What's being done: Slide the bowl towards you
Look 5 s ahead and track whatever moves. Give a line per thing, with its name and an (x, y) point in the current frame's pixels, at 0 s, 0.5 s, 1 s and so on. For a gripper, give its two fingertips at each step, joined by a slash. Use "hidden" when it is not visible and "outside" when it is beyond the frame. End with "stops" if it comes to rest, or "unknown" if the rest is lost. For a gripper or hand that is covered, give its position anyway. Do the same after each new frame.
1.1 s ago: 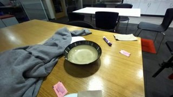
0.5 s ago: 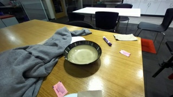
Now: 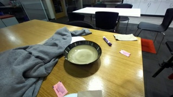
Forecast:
black-rimmed beige bowl: (83, 53) (83, 53) (83, 53) (83, 53) (83, 53) (83, 53) (83, 53) (81, 54) (81, 55) (83, 53) (88, 48)
gripper: outside (124, 10)/(118, 12) (108, 21)/(98, 23) (101, 27)/(92, 28) (99, 34)/(91, 36) (98, 40)/(91, 43) (96, 44)/(90, 47) (93, 47)/(90, 48) (92, 47)/(91, 48) (93, 46)/(92, 46) (99, 42)/(98, 42)

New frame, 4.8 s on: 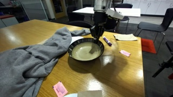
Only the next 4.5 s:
black-rimmed beige bowl: (86, 50) (92, 46) (98, 48) (103, 50) (109, 54) (112, 56) stops
gripper: (97, 43)/(96, 44) (102, 40)/(102, 40) (106, 40)/(105, 41) (111, 42)/(111, 42) (116, 45)/(115, 45) (120, 48)/(119, 50) (123, 45)/(121, 50) (122, 29)/(120, 33) (121, 12)/(119, 14) (121, 7)/(119, 8)

